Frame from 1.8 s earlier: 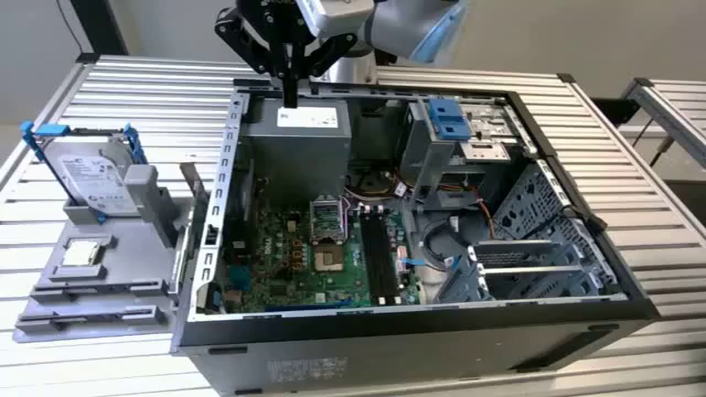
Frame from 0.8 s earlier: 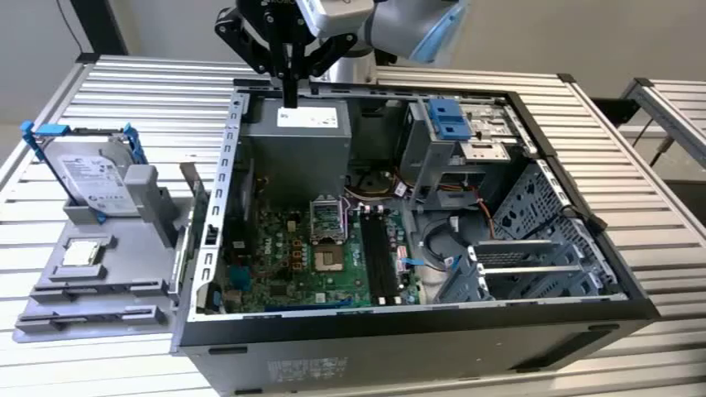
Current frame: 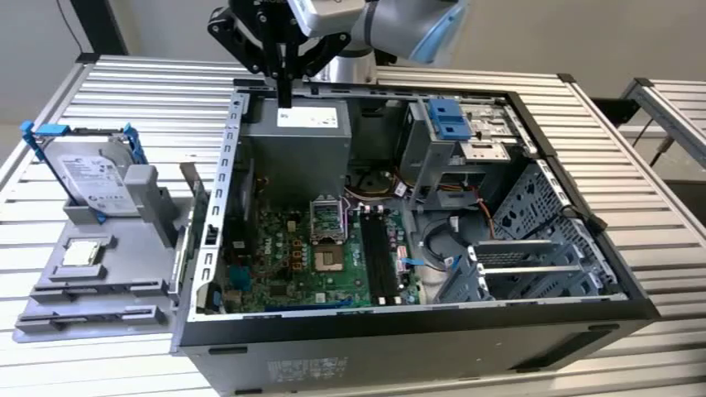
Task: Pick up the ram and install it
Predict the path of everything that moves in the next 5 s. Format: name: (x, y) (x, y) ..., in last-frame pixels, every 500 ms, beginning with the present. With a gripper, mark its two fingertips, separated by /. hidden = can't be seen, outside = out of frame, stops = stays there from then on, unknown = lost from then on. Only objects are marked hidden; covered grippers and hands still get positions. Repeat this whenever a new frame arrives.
black robot gripper: (282, 107)/(288, 107) (271, 107)/(277, 107) (260, 107)/(266, 107) (250, 107)/(255, 107) (239, 106)/(245, 106) (232, 106)/(237, 106) (222, 106)/(227, 106) (207, 106)/(213, 106) (193, 106)/(199, 106) (179, 106)/(184, 106) (163, 106)/(169, 106)

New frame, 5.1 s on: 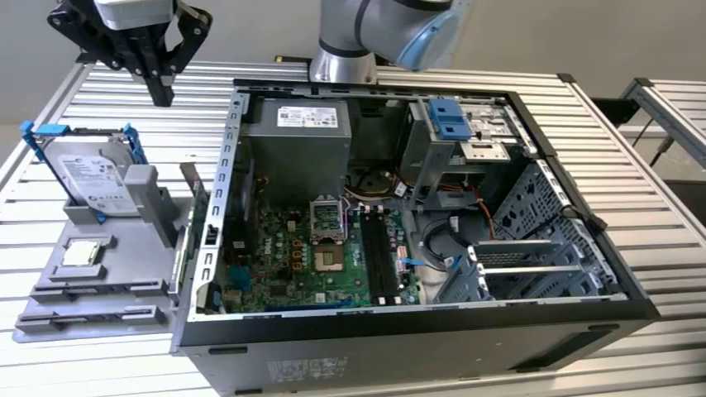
black robot gripper: (160, 106)/(165, 106) (151, 106)/(157, 106) (140, 106)/(146, 106) (127, 105)/(133, 105) (113, 105)/(119, 105) (100, 105)/(106, 105) (86, 105)/(91, 105) (72, 105)/(77, 105) (58, 105)/(63, 105) (42, 104)/(48, 104) (29, 104)/(35, 104)

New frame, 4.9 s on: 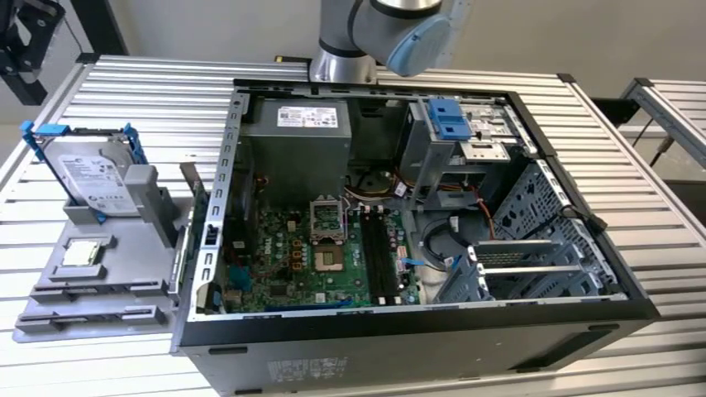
black robot gripper: (30, 104)/(35, 104) (26, 107)/(32, 107) (22, 114)/(27, 114) (15, 126)/(20, 126) (8, 138)/(14, 138) (4, 149)/(8, 149) (2, 159)/(4, 159) (0, 170)/(0, 170) (0, 180)/(0, 180) (0, 193)/(0, 193) outside

